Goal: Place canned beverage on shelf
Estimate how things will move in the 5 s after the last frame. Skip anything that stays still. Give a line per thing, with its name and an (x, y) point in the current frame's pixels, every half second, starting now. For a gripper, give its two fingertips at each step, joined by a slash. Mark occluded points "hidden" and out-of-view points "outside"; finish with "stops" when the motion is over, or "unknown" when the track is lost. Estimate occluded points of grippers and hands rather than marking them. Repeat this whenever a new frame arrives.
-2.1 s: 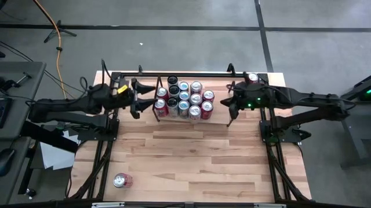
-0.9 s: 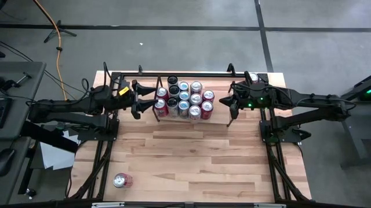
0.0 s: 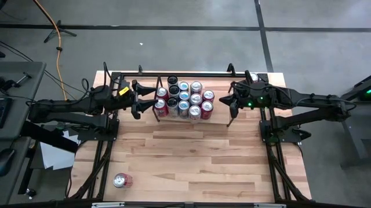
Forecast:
red soda can: (250, 82) (250, 82) (250, 82) hidden hidden (250, 82) (250, 82) (250, 82) (249, 79) hidden (221, 75)
robot's left gripper: (157, 90)/(158, 99) (157, 90)/(157, 99) (155, 87)/(157, 95) (155, 87)/(157, 95) (155, 86)/(156, 94) stops
robot's right gripper: (219, 99)/(219, 99) (220, 95)/(220, 95) (219, 96)/(223, 89) (217, 97)/(225, 86) (233, 69)/(247, 68) (250, 69)/(263, 75) (251, 72)/(263, 78) (245, 76)/(256, 81) (244, 79)/(255, 81) (237, 66)/(248, 65) (213, 81)/(219, 72)

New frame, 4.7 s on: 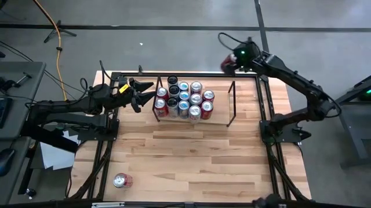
red soda can: (231, 61) (214, 84) (212, 87) (211, 88) (211, 89) (211, 89) (211, 89) (211, 89) (211, 89) (208, 89) (208, 90)
robot's right gripper: (226, 64)/(236, 60) (212, 88)/(217, 79) (208, 89)/(214, 81) (208, 91)/(214, 84) (207, 92)/(214, 83) (205, 84)/(212, 75) (223, 84)/(224, 83) (221, 82)/(221, 81) (218, 84)/(218, 84) (215, 87)/(215, 87) (219, 78)/(219, 78)

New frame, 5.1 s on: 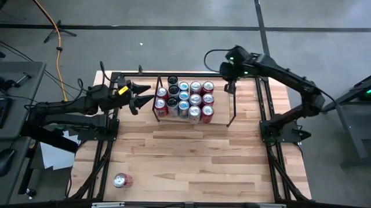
pink Coca-Cola can: (123, 181) (123, 181) (123, 181) (123, 181) (123, 181) (124, 181) (125, 181) (127, 181) (129, 181) (132, 177) (137, 170)
robot's left gripper: (151, 87)/(153, 95) (144, 100)/(148, 109) (140, 132)/(146, 140) (118, 172)/(128, 178) (114, 177)/(123, 184) (115, 174)/(124, 181) (120, 166)/(126, 176) (121, 163)/(117, 175) (126, 167)/(121, 178) (129, 164)/(124, 175) (132, 164)/(130, 171)
robot's right gripper: (222, 78)/(222, 78) (225, 78)/(225, 78) (234, 83)/(234, 83) (233, 84)/(233, 84) (233, 85)/(233, 85) (233, 85)/(233, 85) (233, 85)/(233, 85) (233, 85)/(233, 85) (233, 85)/(233, 85) (232, 85)/(232, 85) (228, 85)/(229, 83)

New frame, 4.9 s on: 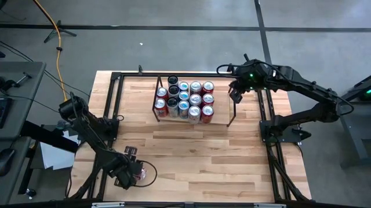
pink Coca-Cola can: (136, 173) (143, 157) (158, 127) (169, 120) (176, 120) (178, 118) (181, 113) (185, 108) (179, 109) (177, 113) (177, 115)
robot's left gripper: (132, 164)/(130, 172) (135, 156)/(134, 164) (154, 120)/(155, 128) (163, 114)/(164, 122) (170, 114)/(172, 122) (172, 112)/(173, 122) (163, 113)/(165, 124) (148, 103)/(154, 113) (151, 121)/(155, 127) (151, 106)/(151, 117) (166, 110)/(165, 124)
robot's right gripper: (230, 85)/(230, 84) (218, 96)/(220, 89) (194, 113)/(197, 103) (178, 128)/(178, 111) (178, 131)/(177, 113) (178, 125)/(178, 111) (182, 123)/(182, 109) (188, 116)/(189, 102) (181, 116)/(182, 103) (184, 120)/(183, 106) (185, 122)/(183, 108)

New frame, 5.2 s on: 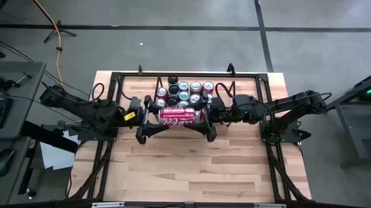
pink Coca-Cola can: (177, 116) (178, 116) (177, 114) (170, 115) (183, 125) (173, 148) hidden hidden hidden (172, 154) (172, 154)
robot's left gripper: (170, 111)/(169, 125) (177, 112)/(174, 125) (175, 108)/(175, 119) (165, 110)/(166, 120) (179, 120)/(180, 131) (173, 143)/(173, 153) (168, 149)/(168, 158) (172, 148)/(171, 159) (173, 145)/(171, 160) (162, 129)/(163, 147) (148, 115)/(154, 131)
robot's right gripper: (185, 123)/(183, 109) (185, 124)/(183, 109) (185, 124)/(182, 106) (195, 118)/(194, 101) (194, 132)/(194, 116) (200, 141)/(202, 126) (202, 139)/(206, 124) (202, 138)/(206, 124) (201, 138)/(205, 124) (190, 142)/(192, 128) (173, 158)/(173, 143)

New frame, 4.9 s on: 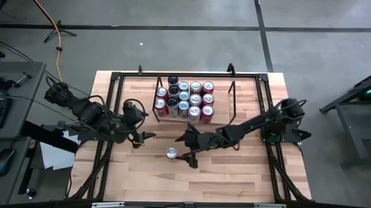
pink Coca-Cola can: (172, 154) (172, 154) (172, 154) (175, 149) (213, 110) (222, 101) (221, 100) (218, 101) stops
robot's left gripper: (149, 115)/(154, 132) (149, 115)/(155, 132) (148, 116)/(155, 131) (148, 115)/(154, 131) (143, 105)/(150, 121) stops
robot's right gripper: (175, 156)/(175, 141) (171, 159)/(172, 144) (170, 163)/(169, 148) (169, 158)/(170, 146) (205, 117)/(210, 105) (217, 100)/(225, 92) (216, 99)/(224, 93) (213, 101)/(222, 95) (212, 104)/(220, 95) stops

